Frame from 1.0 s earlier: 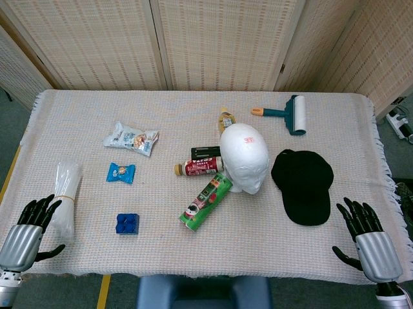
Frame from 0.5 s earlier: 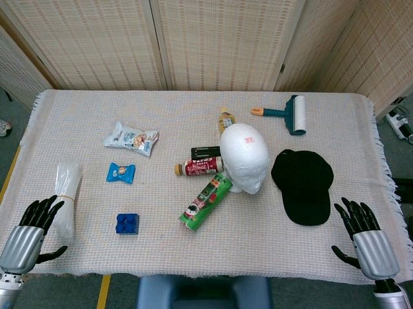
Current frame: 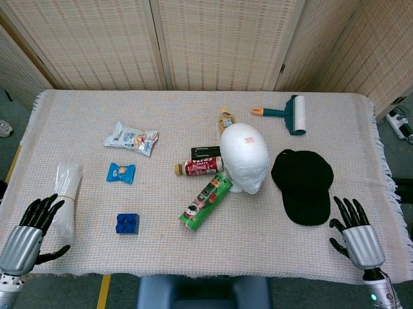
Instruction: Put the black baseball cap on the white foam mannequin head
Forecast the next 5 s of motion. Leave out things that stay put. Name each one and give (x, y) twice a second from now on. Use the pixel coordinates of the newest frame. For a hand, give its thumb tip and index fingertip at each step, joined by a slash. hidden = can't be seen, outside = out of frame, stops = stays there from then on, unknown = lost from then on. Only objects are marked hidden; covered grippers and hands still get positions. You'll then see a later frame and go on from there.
black baseball cap: (303, 185) (303, 185) (303, 185) (303, 184) (302, 181) (312, 169) (332, 155) (323, 129) (274, 118) (236, 135) (242, 150)
left robot hand: (69, 247)/(64, 201) (67, 245)/(60, 200) (65, 244)/(55, 198) (62, 242)/(51, 196) (60, 241)/(47, 195) (57, 240)/(43, 195) (56, 241)/(43, 195) (58, 242)/(45, 196) (57, 241)/(43, 196) (54, 242)/(39, 196) (54, 242)/(39, 196)
right robot hand: (330, 239)/(331, 225) (320, 231)/(319, 219) (313, 224)/(310, 214) (310, 220)/(307, 210) (309, 216)/(307, 207) (322, 202)/(322, 194) (339, 186)/(341, 180) (327, 165)/(332, 161) (286, 158)/(291, 154) (255, 177)/(259, 172) (260, 190)/(264, 184)

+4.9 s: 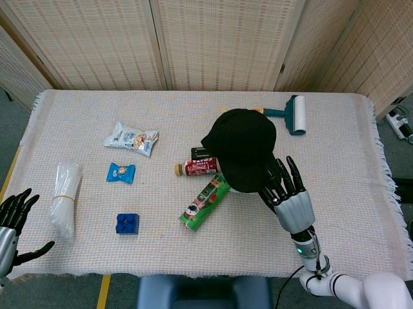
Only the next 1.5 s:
black baseball cap: (241, 149) (247, 153) (247, 160) (247, 160)
right robot hand: (259, 189)/(262, 183) (267, 192)/(270, 187) (288, 203)/(285, 178) (351, 223)/(365, 181)

